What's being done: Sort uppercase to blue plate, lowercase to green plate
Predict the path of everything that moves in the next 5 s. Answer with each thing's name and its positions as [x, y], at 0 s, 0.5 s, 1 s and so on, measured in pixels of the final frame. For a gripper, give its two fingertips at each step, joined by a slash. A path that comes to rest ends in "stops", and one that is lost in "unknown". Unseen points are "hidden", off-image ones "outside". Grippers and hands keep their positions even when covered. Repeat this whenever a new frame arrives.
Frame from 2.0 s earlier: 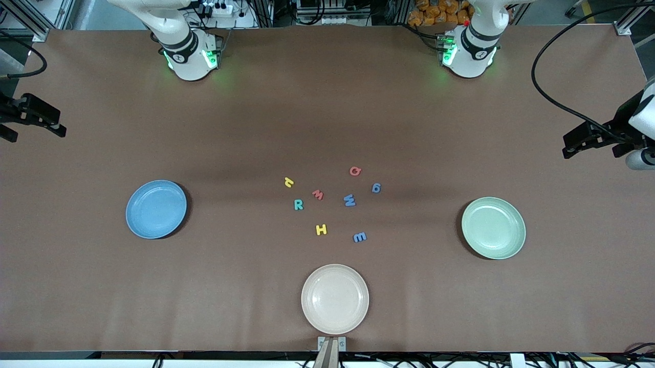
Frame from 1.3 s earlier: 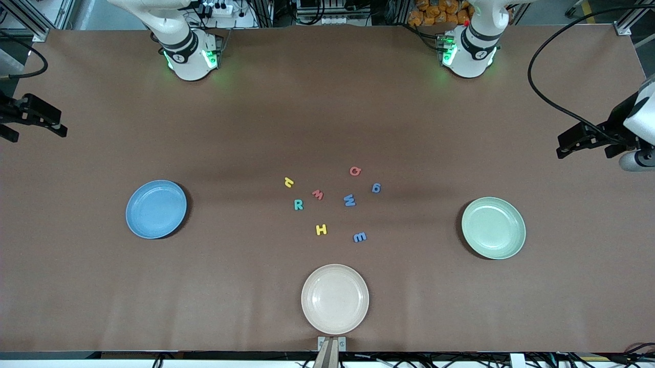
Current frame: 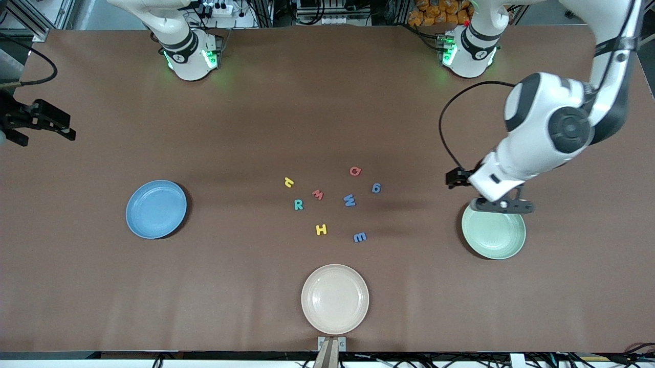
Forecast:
robot's left gripper: [450, 186]/[483, 189] [402, 185]/[432, 193] [385, 184]/[413, 191] [374, 185]/[397, 190] [370, 187]/[391, 192] [366, 185]/[386, 189] [367, 186]/[385, 189] [369, 186]/[386, 190] [374, 189]/[382, 191] [387, 198]/[395, 199] [449, 204]/[458, 204]
robot's right gripper: [32, 144]/[75, 138] [60, 169]/[98, 162] [117, 210]/[152, 201] [145, 222]/[178, 211] [178, 228]/[208, 216] [192, 234]/[222, 222] [206, 236]/[234, 224] [213, 239]/[242, 226] [226, 240]/[254, 227] [233, 244]/[260, 230] [258, 243]/[285, 229]

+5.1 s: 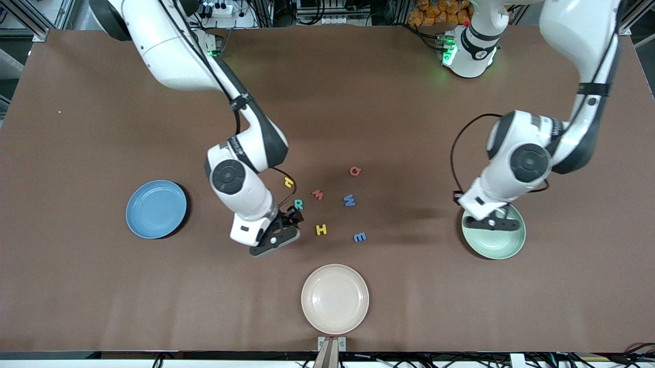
robot's left gripper: [463, 206]/[472, 206] [494, 212]/[503, 212] [489, 222]/[506, 224] [486, 226]/[517, 228] [474, 220]/[504, 225] [458, 215]/[489, 221] [456, 213]/[488, 220] [455, 212]/[488, 220] [435, 206]/[468, 214] [395, 191]/[427, 198] [366, 190]/[396, 194]
robot's right gripper: [267, 241]/[294, 228] [287, 241]/[314, 230] [301, 241]/[327, 230] [309, 235]/[334, 225] [307, 235]/[333, 225] [308, 234]/[332, 224] [308, 234]/[331, 225] [315, 235]/[324, 231] [305, 241]/[314, 238] [273, 247]/[283, 244] [228, 251]/[239, 248]

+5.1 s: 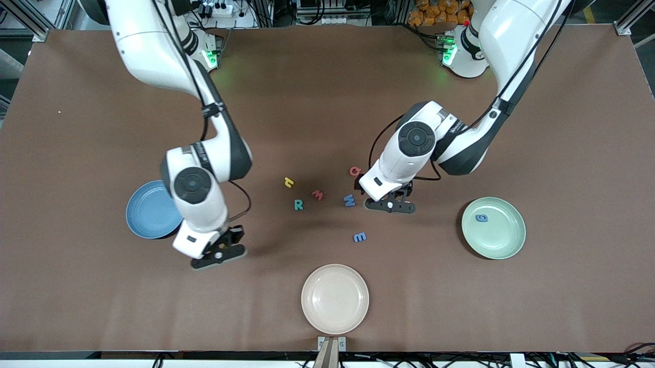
robot's left gripper: [363, 193]/[392, 196] [362, 217]/[391, 220] [357, 227]/[385, 232] [360, 230]/[384, 246] [352, 233]/[370, 252] [355, 237]/[371, 253] [354, 236]/[369, 253] [353, 233]/[367, 250] [349, 230]/[362, 246] [352, 232]/[363, 245] [354, 235]/[360, 243]
robot's right gripper: [215, 251]/[226, 248] [173, 242]/[184, 238] [155, 220]/[165, 216] [144, 210]/[160, 204] [137, 215]/[165, 205] stops

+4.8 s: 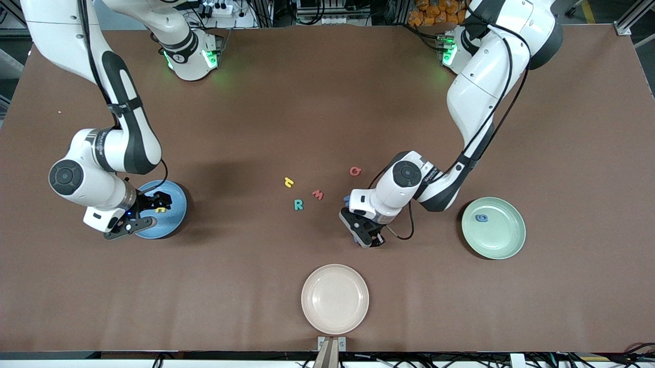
robot's left gripper: [353, 234]/[361, 244] [363, 238]/[368, 244] [398, 235]/[404, 242] [456, 234]/[463, 239] [489, 231]/[496, 236] [496, 232]/[517, 246] [506, 235]/[538, 255] [517, 216]/[554, 235] [525, 203]/[566, 219] [534, 197]/[576, 211] [538, 195]/[579, 206]
robot's right gripper: [140, 216]/[168, 207] [141, 216]/[168, 207] [143, 217]/[170, 207] [149, 217]/[177, 207] [175, 214]/[203, 206] [214, 207]/[242, 202] [247, 193]/[276, 191] [289, 172]/[317, 174] [315, 162]/[340, 168] [331, 159]/[355, 167] [342, 160]/[365, 169]

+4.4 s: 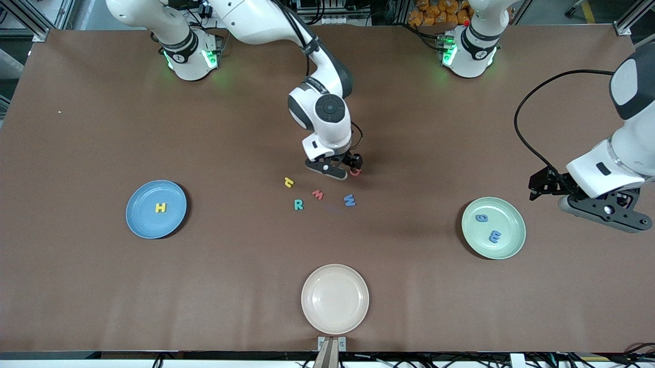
robot's left gripper: [533, 198]/[575, 212] [537, 195]/[579, 207] [544, 196]/[583, 205] [538, 196]/[577, 205] [538, 196]/[577, 205] [538, 196]/[577, 205] [532, 195]/[571, 205] [479, 189]/[515, 204] [440, 193]/[471, 210] [415, 193]/[444, 213] [391, 187]/[417, 209]
robot's right gripper: [327, 160]/[351, 168] [340, 159]/[363, 168] [343, 162]/[366, 171] [342, 163]/[364, 172] [343, 164]/[362, 172] [350, 167]/[360, 171] [350, 168]/[359, 171] [329, 174]/[339, 177] [283, 191]/[294, 193] [230, 207]/[242, 206] [186, 215]/[198, 212]

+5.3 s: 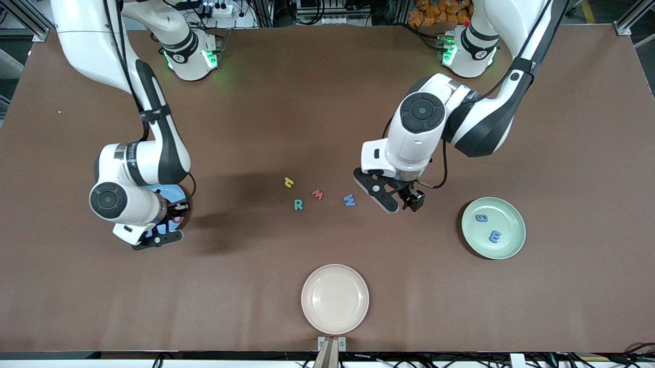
robot's left gripper: [380, 183]/[404, 206] [374, 189]/[397, 212] [372, 188]/[396, 210] [373, 190]/[398, 211] [347, 182]/[375, 198] [315, 175]/[343, 188] [304, 172]/[331, 184] [299, 169]/[326, 178] [292, 170]/[320, 166] stops
robot's right gripper: [170, 216]/[182, 214] [150, 212]/[161, 209] [143, 213]/[170, 205] [145, 219]/[174, 211] [153, 220]/[181, 212] [153, 220]/[182, 212] [153, 220]/[182, 212] [147, 223]/[176, 216] stops

